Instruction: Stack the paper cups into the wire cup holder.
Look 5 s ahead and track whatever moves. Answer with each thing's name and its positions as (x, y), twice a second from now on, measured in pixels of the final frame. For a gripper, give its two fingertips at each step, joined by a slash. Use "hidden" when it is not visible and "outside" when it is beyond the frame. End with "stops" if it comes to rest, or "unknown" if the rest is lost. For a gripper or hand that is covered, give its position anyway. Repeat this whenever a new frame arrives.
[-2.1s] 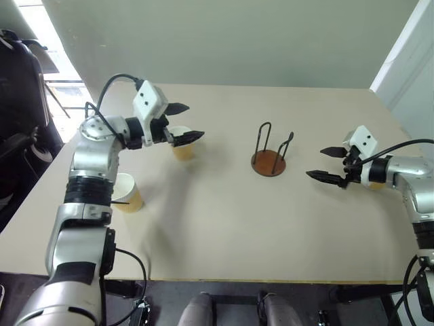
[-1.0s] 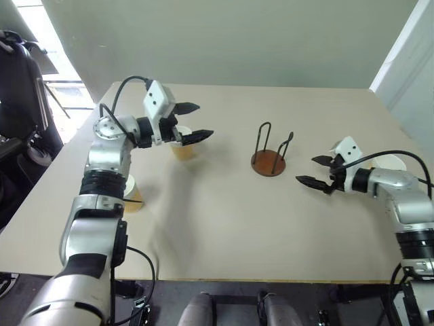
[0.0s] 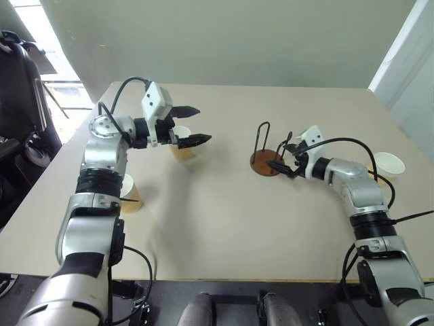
wire cup holder with wooden base: (271, 154) (270, 154) (268, 154) (258, 163) (251, 167) (250, 172) stops
left gripper: (201, 111)/(212, 137) (201, 111)/(212, 137) (200, 111)/(212, 137) (200, 111)/(212, 137) (199, 111)/(211, 137) (199, 111)/(210, 137) (199, 111)/(210, 137) (185, 114)/(195, 141) (171, 129)/(174, 154) (174, 136)/(174, 160) (178, 138)/(179, 159)
right gripper: (281, 145)/(266, 162) (274, 147)/(262, 158) (268, 150)/(265, 155) (258, 159)/(256, 162) (253, 164)/(252, 167) (252, 168)/(250, 172) (256, 166)/(252, 182) (292, 154)/(286, 174) (299, 147)/(293, 167) stops

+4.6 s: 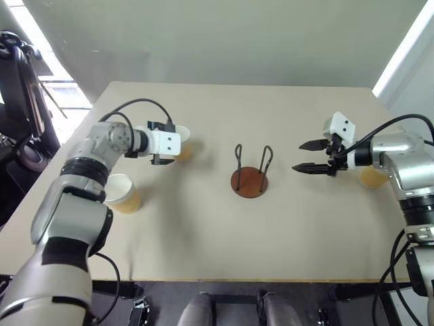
yellow and white paper cup: (181, 143) (181, 143) hidden (176, 145) (205, 126) (233, 107) (248, 112) (256, 134) (258, 137) (257, 140) (257, 151)
left gripper: (176, 137)/(176, 160) (179, 138)/(180, 158) (177, 143)/(177, 156) (175, 145)/(174, 151) (203, 131)/(201, 137) (231, 117)/(229, 122) (245, 124)/(243, 129) (252, 145)/(250, 151) (254, 148)/(252, 153) (254, 143)/(252, 151) (261, 120)/(256, 140)
right gripper: (298, 147)/(292, 168) (299, 148)/(292, 168) (296, 141)/(291, 165) (294, 138)/(291, 164) (301, 142)/(299, 168) (308, 145)/(308, 172) (310, 150)/(312, 176) (310, 154)/(313, 181) (308, 155)/(310, 182) (311, 154)/(312, 181) (329, 148)/(327, 173)

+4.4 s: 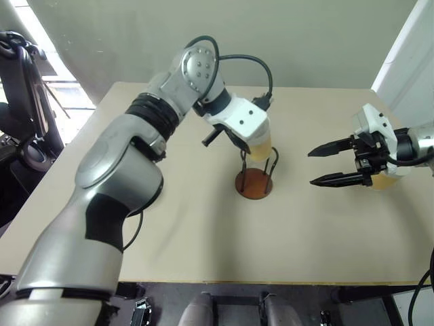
yellow and white paper cup: (257, 137) (257, 149) (258, 160) (258, 170) (258, 170) (256, 170) (254, 170) (253, 170) stops
yellow and white paper cup: (388, 172) (388, 172) (388, 172) (388, 172) (388, 172) (385, 171) (368, 157) (342, 136) (313, 117) (291, 126) (270, 135)
left gripper: (253, 147)/(251, 153) (260, 125)/(255, 143) (267, 102)/(260, 132) (270, 79)/(264, 117) (265, 66)/(262, 104) (258, 66)/(256, 103) (244, 86)/(242, 120) (227, 117)/(224, 147) (209, 141)/(207, 167) stops
right gripper: (307, 156)/(309, 182) (325, 149)/(324, 175) (343, 142)/(339, 167) (364, 142)/(358, 166) (383, 157)/(378, 180) (384, 164)/(381, 186) (370, 156)/(366, 175) (348, 138)/(344, 151) (323, 121)/(317, 130) (302, 129)/(297, 139) (281, 138)/(277, 148)

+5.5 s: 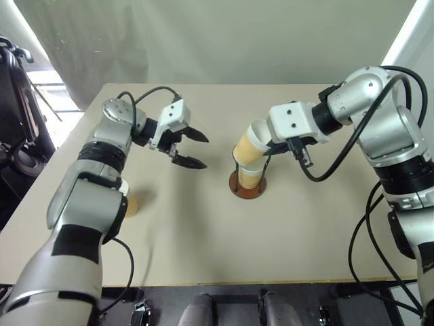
yellow and white paper cup: (250, 170) (250, 170) (250, 170) (250, 171) (250, 171) (250, 172) (246, 172) (243, 172) stops
yellow and white paper cup: (254, 143) (255, 144) (255, 146) (253, 153) (251, 161) (250, 164) (247, 164) (244, 164) stops
yellow and white paper cup: (118, 198) (118, 198) (118, 198) (118, 198) (118, 198) (116, 198) (111, 199) stops
left gripper: (210, 141)/(207, 167) (210, 141)/(207, 167) (209, 141)/(207, 166) (208, 142)/(206, 167) (207, 142)/(205, 168) (188, 123)/(186, 152) (152, 138)/(137, 169) (128, 173)/(103, 204) (117, 187)/(89, 218) (110, 195)/(81, 227) (108, 202)/(93, 221)
right gripper: (265, 145)/(262, 155) (267, 146)/(264, 155) (267, 149)/(266, 157) (262, 142)/(267, 160) (256, 135)/(268, 164) (273, 116)/(279, 152) (300, 106)/(300, 143) (308, 107)/(309, 144) (308, 109)/(309, 145) (306, 112)/(308, 147) (303, 116)/(305, 151)

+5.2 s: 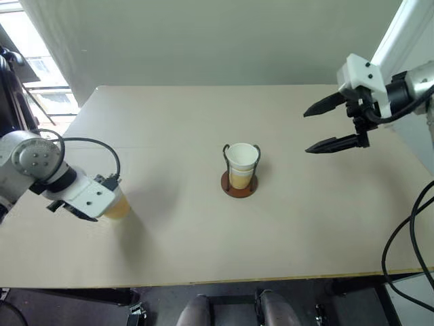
wire cup holder with wooden base: (241, 175) (241, 175) (241, 175) (244, 175) (246, 175) (250, 175) stops
yellow and white paper cup: (241, 171) (241, 171) (243, 171) (245, 172) (247, 172) (251, 172) stops
yellow and white paper cup: (242, 163) (242, 163) (244, 163) (246, 163) (248, 164) (252, 164) stops
yellow and white paper cup: (108, 199) (134, 185) (168, 149) (207, 120) (232, 111) (249, 115) (255, 129) (252, 139) (253, 146) (256, 161) (254, 160)
left gripper: (105, 210)/(98, 221) (132, 194)/(129, 198) (165, 157)/(162, 162) (204, 130)/(201, 135) (228, 121)/(225, 127) (243, 123)/(241, 132) (248, 135)/(246, 143) (245, 143)/(243, 151) (245, 150)/(244, 157) (261, 145)/(248, 160) (253, 18)/(273, 44)
right gripper: (303, 116)/(304, 151) (292, 126)/(294, 157) (294, 125)/(296, 156) (302, 125)/(303, 156) (308, 126)/(309, 157) (312, 128)/(313, 159) (316, 129)/(318, 159) (317, 129)/(319, 159) (317, 129)/(319, 159) (317, 132)/(319, 161) (330, 96)/(315, 117)

